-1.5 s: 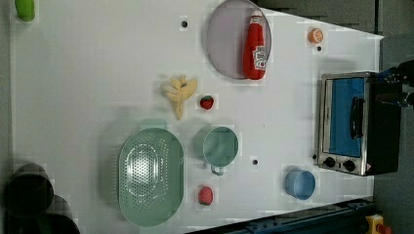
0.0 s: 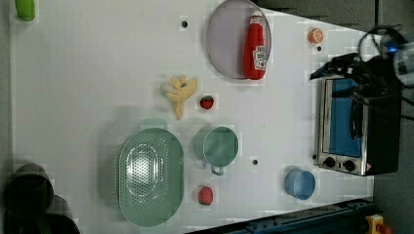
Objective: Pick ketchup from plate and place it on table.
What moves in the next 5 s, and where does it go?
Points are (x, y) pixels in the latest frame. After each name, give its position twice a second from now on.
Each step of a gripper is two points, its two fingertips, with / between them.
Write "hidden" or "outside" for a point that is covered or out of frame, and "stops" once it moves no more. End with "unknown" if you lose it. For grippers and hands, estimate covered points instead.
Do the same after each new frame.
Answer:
red ketchup bottle: (255, 48) (255, 48) (255, 48) (255, 48) (255, 48) (258, 46) (286, 38) (332, 48) (333, 92) (299, 112) (272, 121)
black robot gripper: (310, 78)/(332, 94) (284, 60)/(306, 68) (261, 60)/(280, 65) (247, 59)/(265, 64) (241, 56)/(252, 60) (246, 55)/(257, 58) (273, 45)/(284, 49) (315, 55)/(328, 60) (316, 97)/(330, 102) (286, 115)/(299, 121) (273, 117)/(290, 127)

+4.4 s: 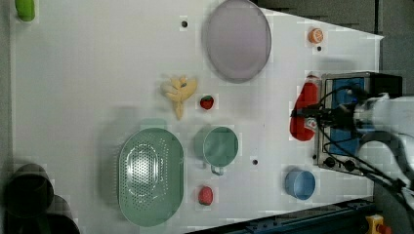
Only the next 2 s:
red ketchup bottle: (306, 110) (273, 120) (270, 125) stops
black robot gripper: (290, 114)/(303, 119) (270, 120)/(285, 129) (291, 105)/(310, 119) (356, 91)/(366, 109) (378, 88)/(394, 116)

